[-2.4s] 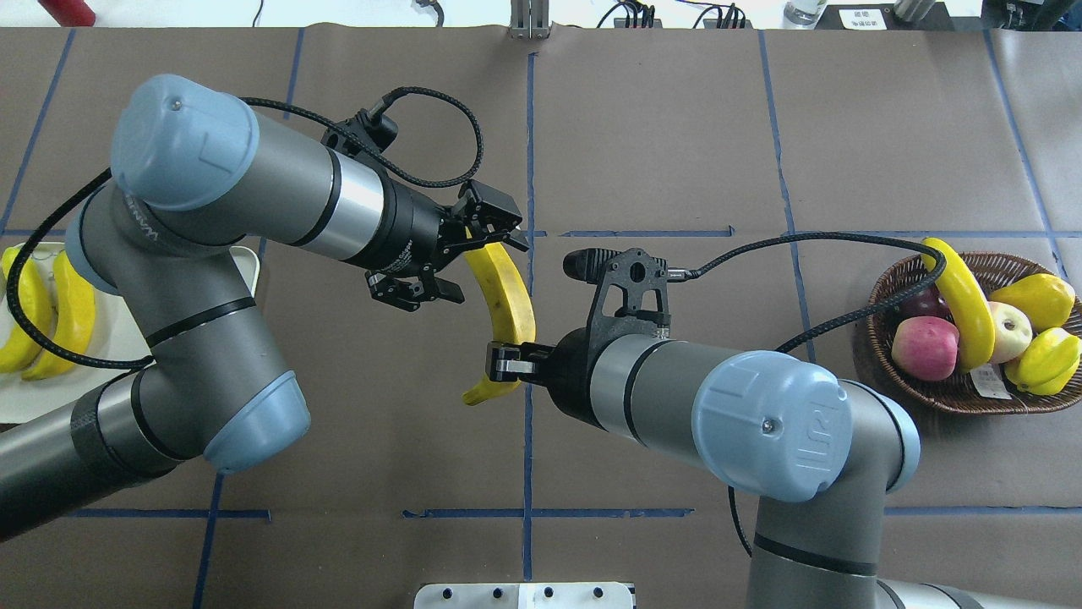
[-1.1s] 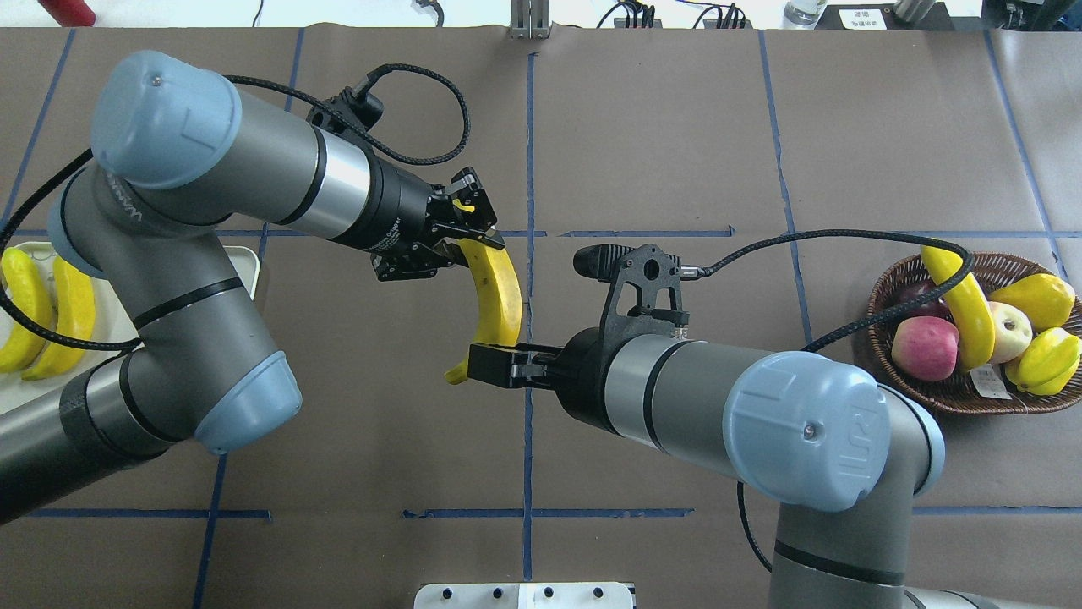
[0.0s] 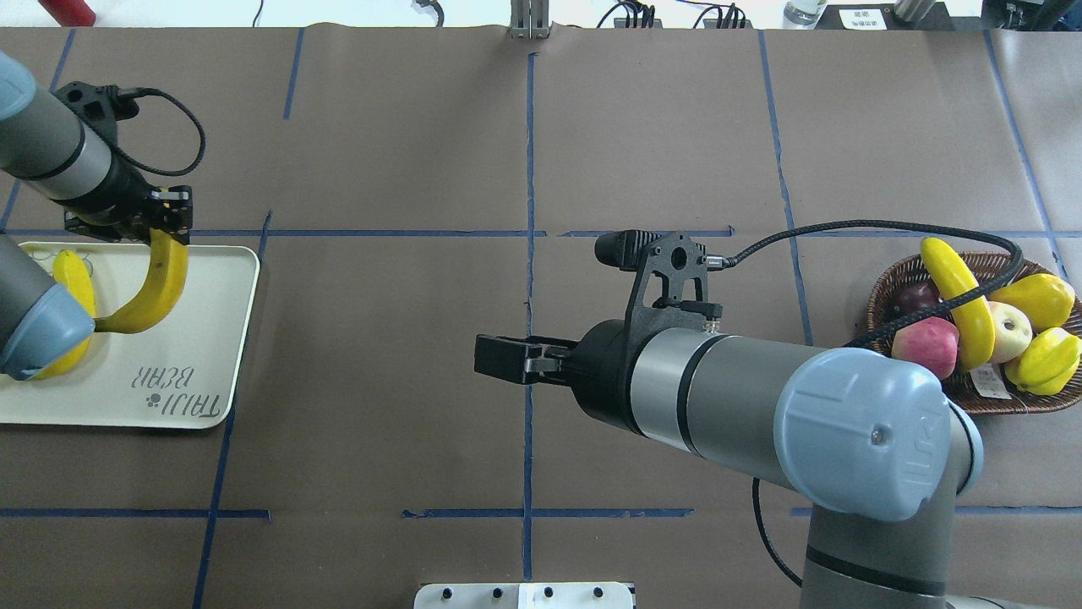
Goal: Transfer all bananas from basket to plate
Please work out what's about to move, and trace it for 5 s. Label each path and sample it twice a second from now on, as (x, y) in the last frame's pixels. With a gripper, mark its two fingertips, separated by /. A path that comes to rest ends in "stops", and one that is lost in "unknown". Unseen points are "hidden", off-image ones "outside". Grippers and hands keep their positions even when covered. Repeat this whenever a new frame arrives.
yellow banana: (155, 286) (106, 318) stops
robot's left gripper: (165, 242)/(190, 237) (96, 288)/(121, 284) (99, 292)/(124, 287) (89, 280)/(155, 269) (113, 253)/(183, 243) (163, 253)/(234, 238) (212, 264)/(282, 244) stops
robot's right gripper: (481, 347)/(559, 350) (486, 348)/(564, 351) (492, 350)/(569, 353) (533, 352)/(607, 355) (665, 310)/(739, 320) (852, 321)/(926, 312) (939, 313)/(1011, 304) (946, 318)/(1016, 309) (951, 322)/(1013, 315) (958, 323)/(1003, 318) (960, 317)/(987, 314)

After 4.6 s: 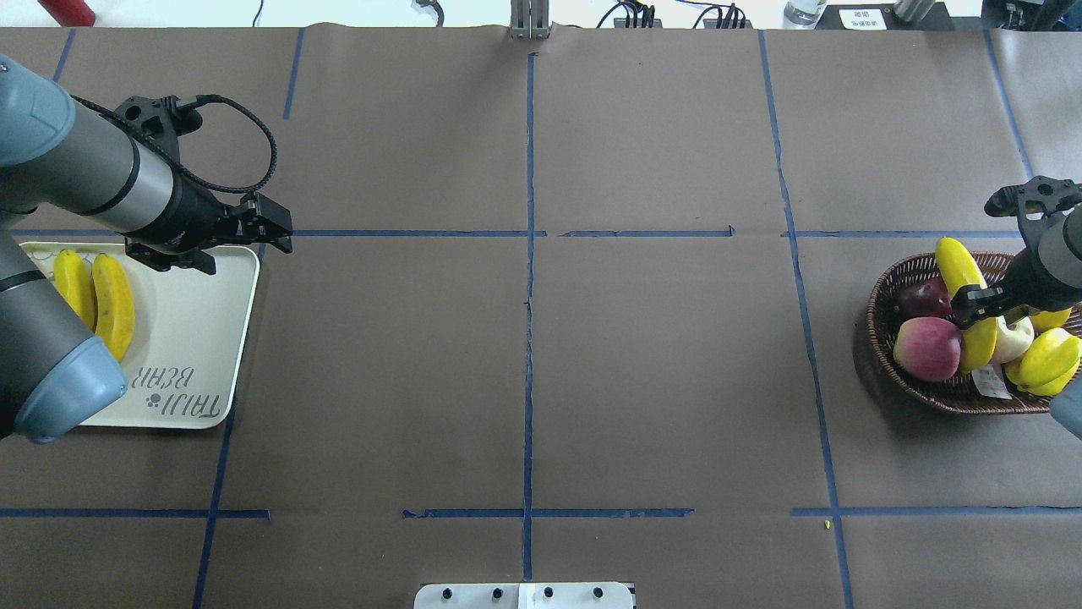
yellow banana: (970, 301) (969, 294) (978, 283) (927, 233) (758, 214) (625, 261) (560, 325) (543, 338) (531, 344) stops
robot's left gripper: (216, 266)/(286, 247) (216, 266)/(285, 247) (214, 267)/(284, 248) (219, 267)/(288, 248) (266, 261)/(332, 232) (345, 254)/(400, 209) (422, 268)/(480, 222) (480, 295)/(542, 253) (507, 313)/(569, 274) (535, 307)/(561, 291) (529, 300)/(554, 285)
robot's right gripper: (958, 323)/(1001, 318) (960, 315)/(988, 311) (1003, 295)/(1032, 290) (925, 250)/(951, 247) (743, 231)/(768, 236) (598, 300)/(624, 304) (546, 360)/(572, 361) (522, 374)/(550, 374) (520, 373)/(547, 373) (521, 371)/(548, 372) (510, 369)/(571, 370)

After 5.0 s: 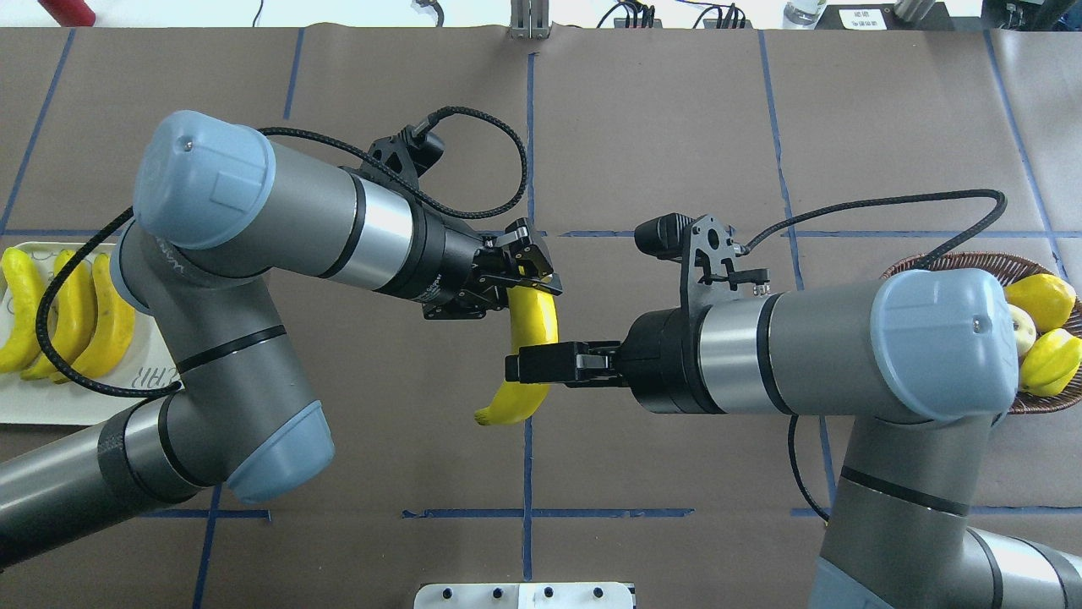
yellow banana: (529, 340) (436, 296) (274, 288) (177, 324) stops
robot's left gripper: (528, 299)/(553, 283) (447, 257)/(470, 243) (269, 265)/(293, 258) (182, 297)/(207, 292) (152, 301)/(194, 294) (130, 284)/(199, 275) outside/(73, 233) outside outside outside outside
robot's right gripper: (510, 369)/(572, 370) (539, 370)/(606, 371) (615, 323)/(678, 331) (687, 270)/(752, 283) (713, 253)/(780, 266) (817, 228)/(892, 224) (1012, 183)/outside outside outside outside outside

